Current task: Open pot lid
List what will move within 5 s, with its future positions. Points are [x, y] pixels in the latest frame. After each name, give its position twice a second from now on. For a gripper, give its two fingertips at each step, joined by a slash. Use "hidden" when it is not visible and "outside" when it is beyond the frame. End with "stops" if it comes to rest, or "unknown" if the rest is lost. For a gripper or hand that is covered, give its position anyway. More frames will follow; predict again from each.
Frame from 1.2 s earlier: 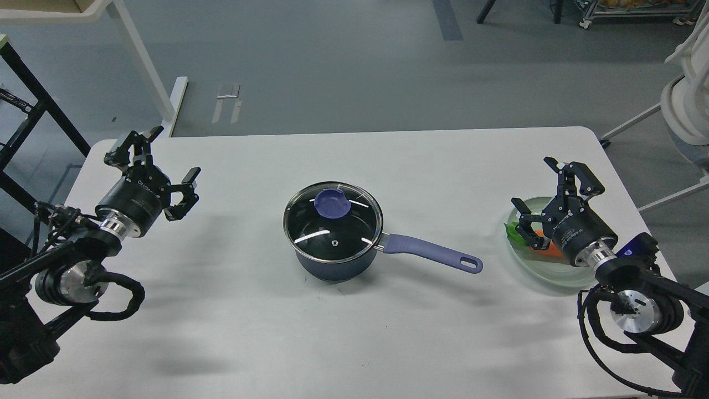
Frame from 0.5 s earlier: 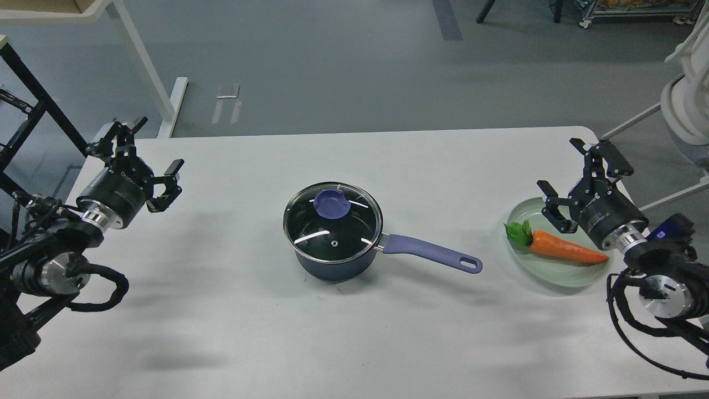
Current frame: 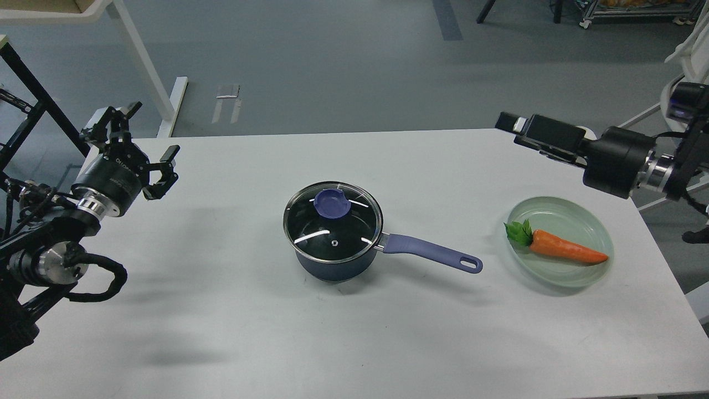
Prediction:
glass lid with purple knob: [332, 222] [332, 222] [332, 222] [332, 222] [333, 221] [336, 219] [336, 219] [335, 220] [330, 212] [285, 205] [185, 229]
robot's left gripper: [139, 105]/[174, 145] [138, 103]/[174, 142] [139, 101]/[175, 141] [142, 101]/[178, 141] [154, 88]/[183, 130] [311, 134]/[283, 119] [359, 209]/[339, 169] [350, 221]/[330, 184] [344, 209]/[339, 200] [282, 163]/[274, 153] [187, 222]/[179, 213]
robot's right gripper: [495, 129]/[514, 141] [428, 245]/[448, 212] [424, 273]/[434, 245] [429, 269]/[436, 252] [433, 262]/[437, 250] stops

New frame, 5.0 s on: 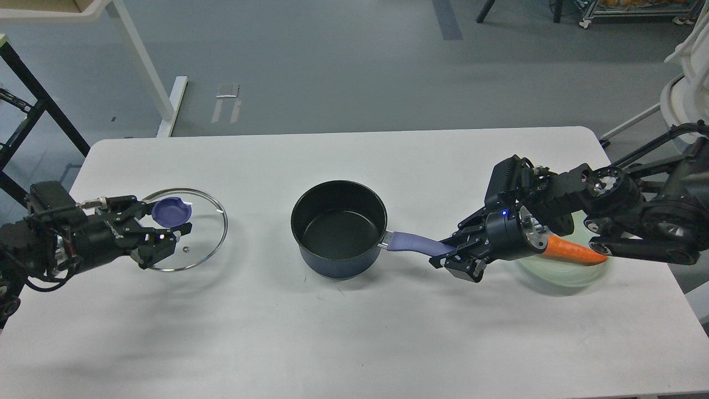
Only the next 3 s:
glass lid with purple knob: [182, 229] [180, 246] [182, 253] stops
robot's left gripper: [187, 225]/[178, 216] [191, 244]/[179, 233] [195, 260]/[169, 238] [192, 232]/[159, 216] [139, 90]/[144, 131] [151, 61]/[172, 106] [161, 82]/[191, 123]
robot's right gripper: [435, 263]/[440, 250] [435, 263]/[440, 250] [434, 263]/[440, 250] [434, 265]/[440, 250] [431, 251]/[449, 217] [485, 65]/[506, 83] [557, 60]/[534, 107]

